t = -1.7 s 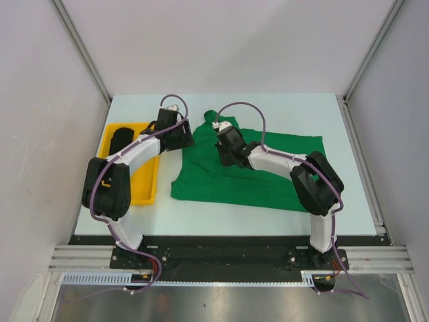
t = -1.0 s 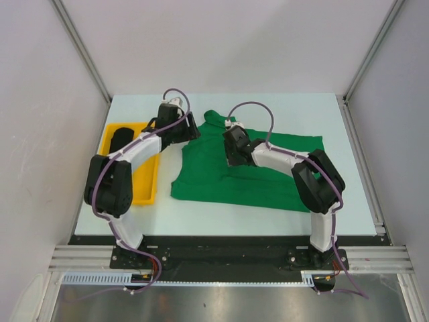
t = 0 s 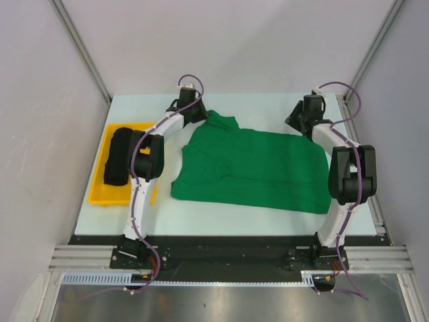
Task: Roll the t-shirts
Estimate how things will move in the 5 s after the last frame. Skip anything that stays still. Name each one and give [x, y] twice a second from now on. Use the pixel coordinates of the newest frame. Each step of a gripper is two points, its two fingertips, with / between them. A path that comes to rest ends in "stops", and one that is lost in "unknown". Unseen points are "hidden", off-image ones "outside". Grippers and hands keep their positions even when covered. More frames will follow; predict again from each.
green t-shirt: [247, 167] [247, 167] [247, 167] [247, 167] [249, 168] [251, 173] [251, 177] stops
robot's left gripper: [203, 118]/[208, 116] [206, 120]/[206, 120] [207, 118]/[207, 118] [206, 115]/[206, 115] [199, 110]/[199, 110] [194, 153]/[194, 153] [192, 165]/[192, 165] [196, 175]/[196, 175] stops
robot's right gripper: [288, 121]/[293, 124] [319, 129]/[324, 133] [321, 135]/[326, 138] [324, 136]/[324, 136] [332, 128]/[332, 128] [332, 150]/[332, 150] [331, 168]/[331, 168] [327, 171]/[333, 177] [326, 177]/[329, 180] [325, 181]/[328, 184] [329, 182]/[329, 182]

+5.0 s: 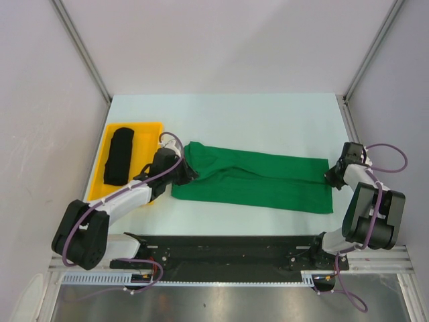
robot's left gripper: [198, 175]/[198, 175] [195, 173]/[195, 173] [195, 185]/[195, 185] [192, 181]/[198, 180] [197, 169]/[200, 168] [193, 186]/[196, 186] stops
robot's right gripper: [328, 182]/[328, 182] [330, 180]/[330, 180] [331, 181]/[331, 182] [290, 149]/[298, 153] [222, 152]/[232, 151] [214, 157]/[225, 155] [220, 163]/[229, 160] [227, 164]/[227, 164] [225, 166]/[231, 165] [217, 165]/[223, 163] [225, 167]/[225, 167]

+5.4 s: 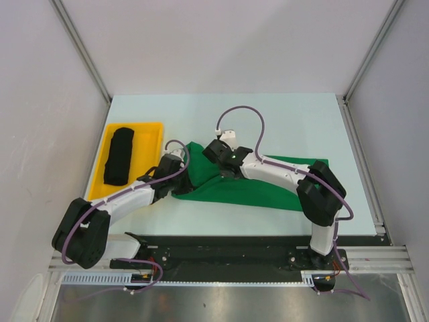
robot's left gripper: [194, 188]/[194, 188] [191, 188]/[193, 188] [183, 176]/[190, 174] [189, 160]/[194, 158] [192, 158]/[195, 157] [191, 159]/[191, 159] [188, 170]/[188, 170] [192, 158]/[195, 157] [212, 166]/[213, 166] [192, 173]/[203, 168] [188, 205]/[199, 193]
robot's right gripper: [230, 170]/[230, 170] [231, 184]/[234, 184] [226, 170]/[230, 170] [224, 190]/[226, 190] [225, 183]/[227, 182] [233, 163]/[236, 164] [234, 169]/[237, 169] [243, 157]/[248, 158] [269, 161]/[274, 163] [272, 158]/[279, 160] [271, 162]/[278, 163]

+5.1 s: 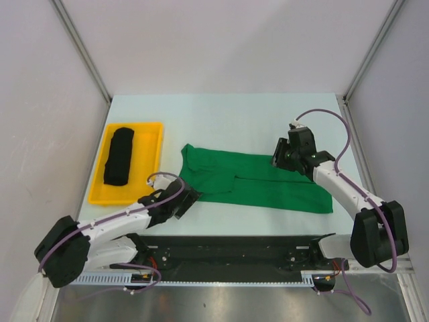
green t-shirt: [251, 180] [251, 180] [251, 180] [251, 180] [251, 178] [251, 176] [249, 168] [245, 157] [242, 154] stops
robot's left gripper: [188, 206]/[199, 194] [187, 198]/[195, 189] [183, 195]/[196, 187] [188, 176]/[202, 162] [184, 186]/[197, 171] [185, 173]/[201, 162] [189, 140]/[205, 133] [190, 120]/[205, 112] [183, 110]/[199, 103] [223, 147]/[240, 149] [257, 193]/[271, 202]
robot's right gripper: [271, 162]/[278, 164] [272, 164]/[279, 166] [274, 164]/[281, 166] [274, 164]/[281, 166] [275, 165]/[282, 167] [277, 164]/[284, 166] [279, 159]/[285, 162] [292, 161]/[300, 166] [305, 178]/[313, 185] [311, 179]/[316, 184] [309, 175]/[312, 179]

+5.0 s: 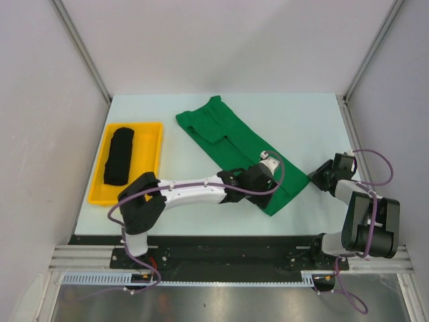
green t-shirt: [242, 154] [242, 154] [245, 158] [247, 161] [243, 158] stops
robot's left gripper: [255, 192]/[269, 201] [262, 206]/[273, 215] [268, 213]/[268, 213] [273, 222]/[273, 222] [262, 211]/[264, 212] [253, 206]/[259, 208] [253, 200]/[262, 203] [257, 202]/[257, 203] [256, 197]/[256, 197] [250, 196]/[250, 196] [251, 200]/[251, 200]
robot's right gripper: [309, 175]/[312, 179] [310, 176]/[311, 178] [315, 177]/[315, 177] [319, 183]/[319, 183] [304, 170]/[304, 170] [298, 165]/[298, 165] [296, 164]/[296, 164] [295, 164]/[295, 164] [295, 163]/[295, 163] [292, 159]/[295, 162] [288, 166]/[292, 168]

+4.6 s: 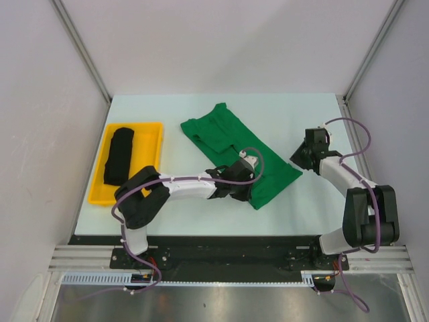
robot's left gripper: [250, 197]/[250, 197] [251, 200]/[251, 200] [251, 200]/[251, 200] [251, 200]/[251, 200] [250, 199]/[250, 199] [247, 197]/[248, 197] [253, 182]/[255, 183] [277, 189]/[277, 189] [276, 190]/[276, 190] [278, 180]/[278, 180] [273, 186]/[273, 186]
robot's right gripper: [292, 159]/[294, 161] [288, 168]/[293, 171] [292, 168]/[292, 168] [288, 165]/[293, 167] [292, 162]/[292, 162] [288, 163]/[291, 164] [295, 154]/[296, 155] [292, 166]/[292, 166] [296, 170]/[296, 170] [292, 166]/[292, 166] [291, 169]/[291, 169]

